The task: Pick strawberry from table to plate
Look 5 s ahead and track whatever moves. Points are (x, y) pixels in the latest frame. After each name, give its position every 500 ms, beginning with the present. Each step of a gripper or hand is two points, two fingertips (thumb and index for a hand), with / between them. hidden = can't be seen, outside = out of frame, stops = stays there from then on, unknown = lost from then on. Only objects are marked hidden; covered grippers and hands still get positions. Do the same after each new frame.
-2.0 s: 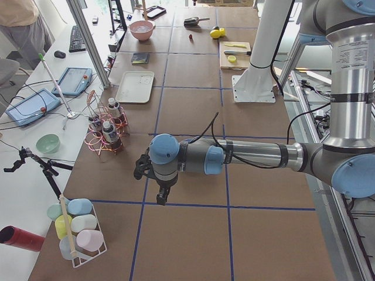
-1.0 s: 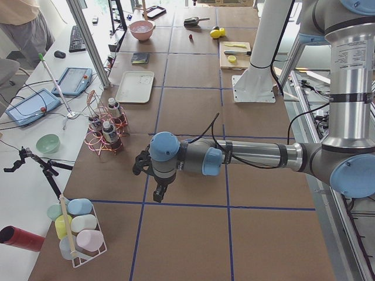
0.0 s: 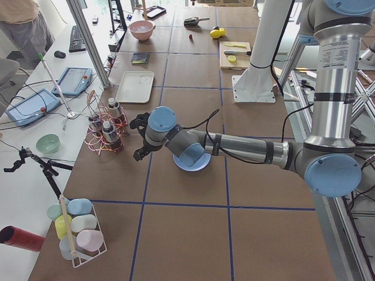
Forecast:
blue plate: (192, 158) (192, 158) (191, 156) (191, 154) (191, 151) (190, 127) (190, 107) (192, 96) (194, 86) stops
robot's left gripper: (140, 156)/(157, 146) (154, 164)/(168, 152) (173, 172)/(180, 160) (180, 173)/(185, 164) (183, 170)/(185, 167) (184, 148)/(184, 148) (181, 113)/(181, 112) (188, 96)/(188, 95) (190, 97)/(190, 96) (182, 100)/(185, 92) (154, 107)/(164, 97)

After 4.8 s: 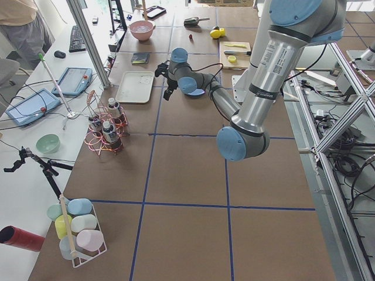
red strawberry: (190, 37) (190, 37) (190, 37) (190, 37) (190, 37) (190, 37) (190, 37) (189, 37) (186, 38) (184, 43) (188, 62)
robot's left gripper: (166, 101)/(173, 91) (137, 132)/(148, 120) (137, 184)/(148, 166) (160, 206)/(168, 185) (162, 206)/(169, 185) (162, 206)/(169, 185) (162, 206)/(169, 184) (162, 206)/(169, 184) (162, 203)/(169, 181) stops
robot's right gripper: (190, 6)/(188, 2) (187, 4)/(186, 2) (189, 9)/(187, 7) (195, 17)/(192, 14) (195, 25)/(192, 21) (190, 35)/(188, 30) (191, 39)/(189, 35) (191, 41)/(190, 38) (188, 41)/(187, 40) (183, 45)/(183, 43) (186, 62)/(186, 60)

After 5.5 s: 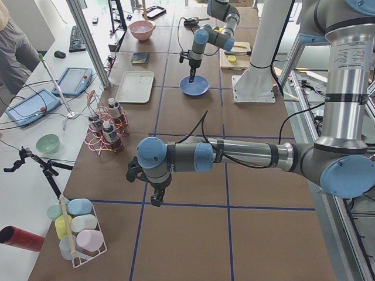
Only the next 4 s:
human hand on the left: outside outside outside (20, 36)/(21, 40) (20, 36)/(22, 41) (21, 37)/(23, 41) (15, 43)/(17, 47) (9, 50)/(11, 54) (5, 54)/(6, 58)
robot's right gripper: (191, 83)/(191, 80) (194, 89)/(194, 86) (193, 89)/(194, 86) (191, 88)/(192, 81) (178, 67)/(178, 60) (176, 30)/(172, 25) (188, 12)/(185, 6) (196, 9)/(195, 4) (197, 9)/(195, 4)

